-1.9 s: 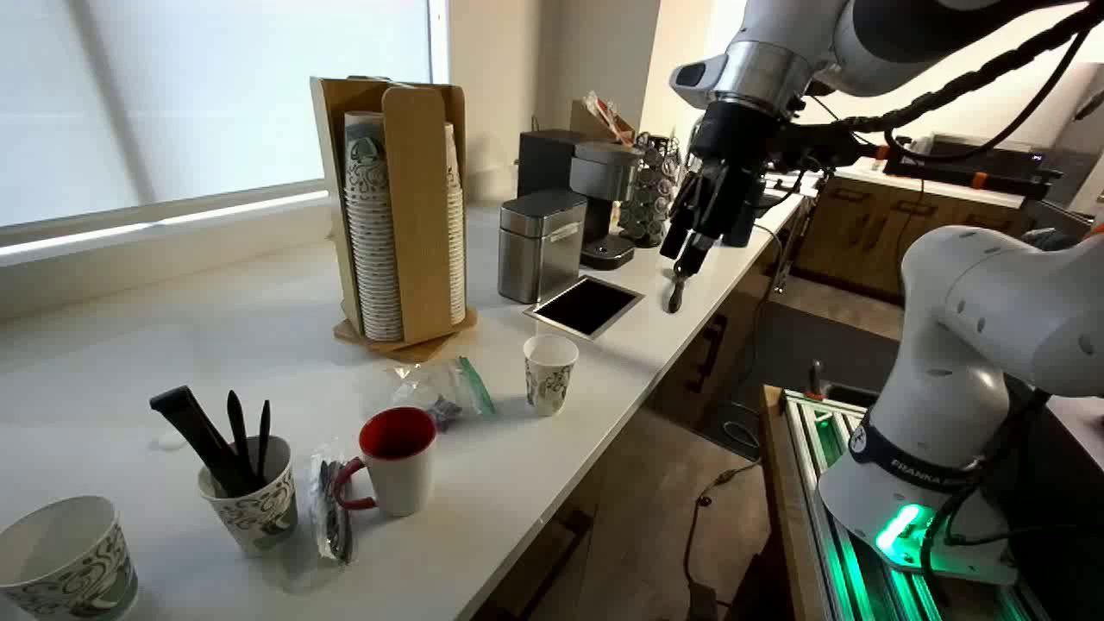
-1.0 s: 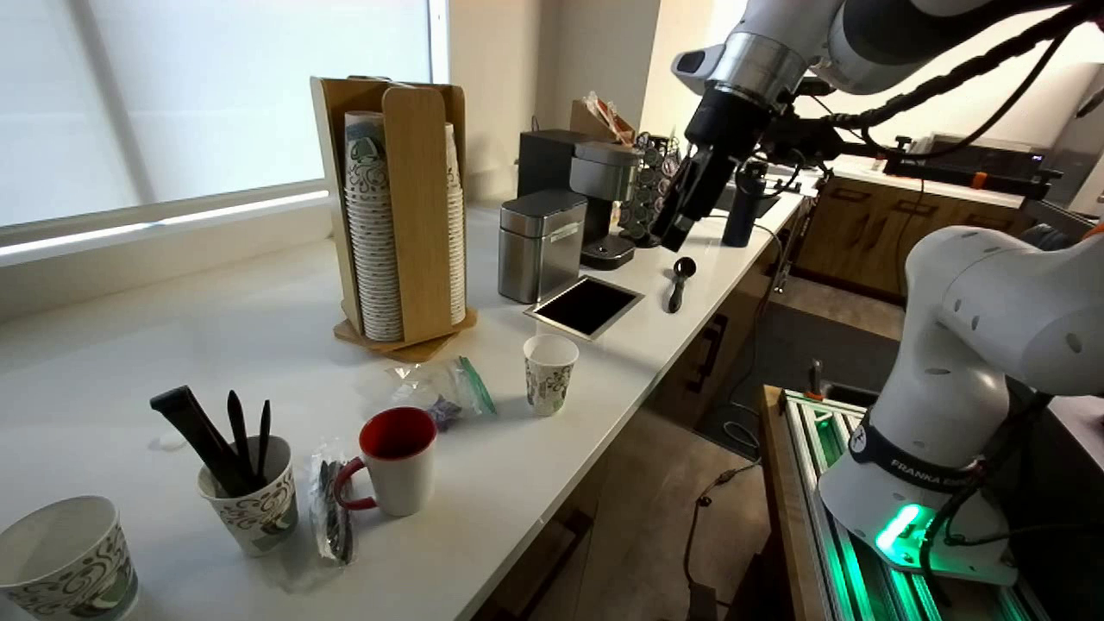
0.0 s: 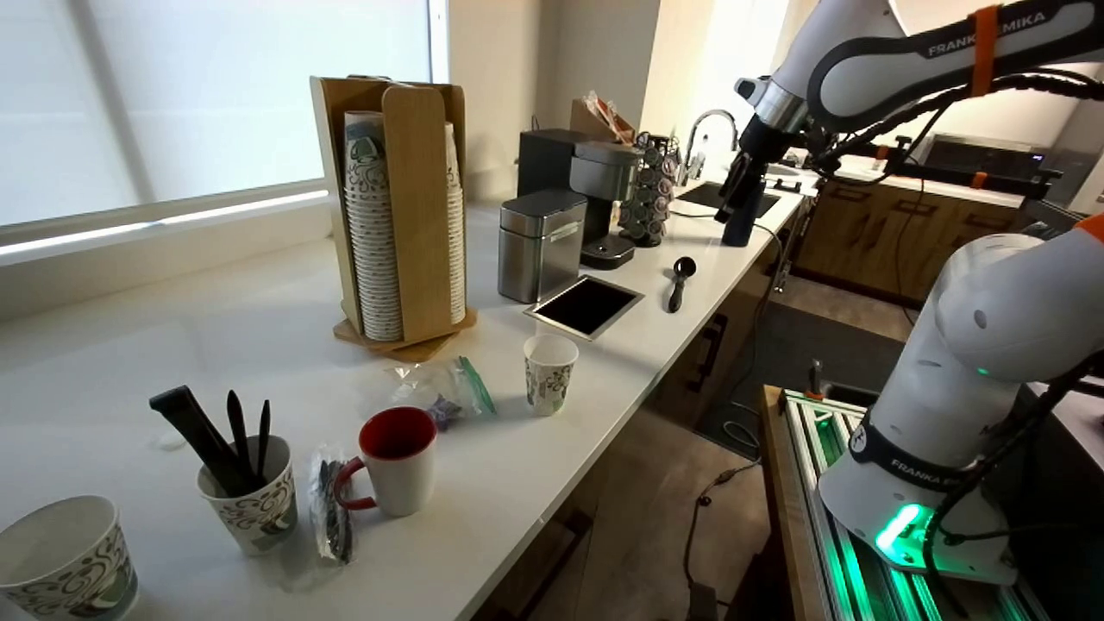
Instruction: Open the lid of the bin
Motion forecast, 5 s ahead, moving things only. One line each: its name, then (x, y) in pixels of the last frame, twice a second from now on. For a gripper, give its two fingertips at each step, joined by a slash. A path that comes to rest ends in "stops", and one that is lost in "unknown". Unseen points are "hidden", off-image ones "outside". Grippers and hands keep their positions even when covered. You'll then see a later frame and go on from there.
gripper: (721, 197)/(718, 221) (708, 185)/(706, 213) (660, 168)/(666, 204) (649, 165)/(655, 201) (631, 171)/(641, 207) (623, 180)/(634, 211) (618, 180)/(629, 211) (604, 174)/(614, 206) (594, 197)/(604, 230) stops

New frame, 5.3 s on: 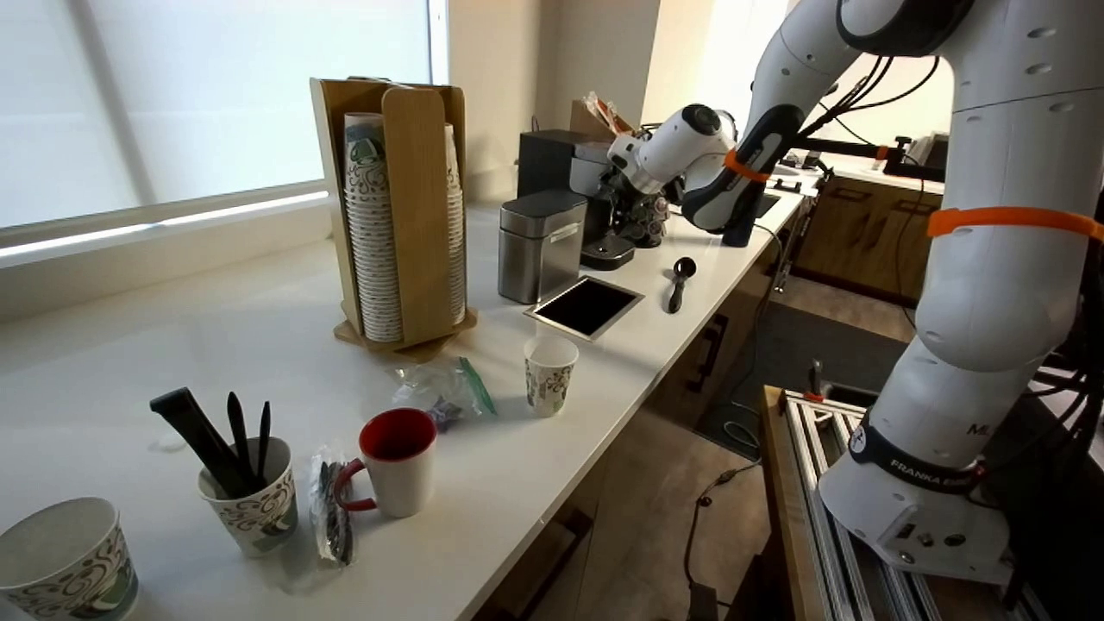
lid of small steel bin: (543, 204) (543, 204) (543, 204) (543, 204) (543, 204) (543, 203) (543, 200) (540, 190) (536, 182) (533, 176) (542, 200)
gripper: (595, 199)/(605, 232) (582, 181)/(591, 215) (569, 186)/(578, 220) (569, 181)/(578, 215) (568, 178)/(576, 212) (564, 179)/(572, 213) (565, 170)/(572, 204) (563, 144)/(567, 179) (543, 134)/(546, 170) (547, 121)/(547, 156) (571, 143)/(573, 178)

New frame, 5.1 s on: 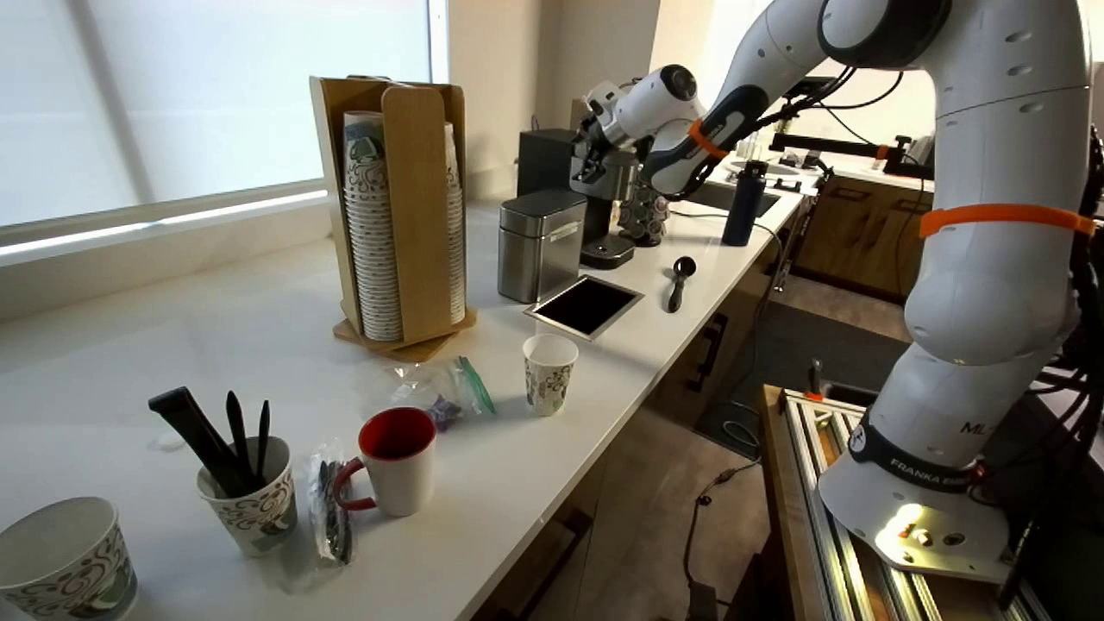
lid of small steel bin: (543, 204) (543, 204) (543, 204) (543, 204) (543, 204) (543, 203) (541, 201) (539, 198) (540, 192) (534, 183) (526, 174)
gripper: (573, 143)/(575, 178) (563, 152)/(567, 187) (592, 161)/(599, 196) (588, 185)/(597, 219) (572, 177)/(581, 212) (563, 182)/(571, 215) (561, 180)/(568, 214) (560, 168)/(567, 202) (556, 149)/(562, 185) (541, 138)/(544, 174) (530, 130)/(532, 164)

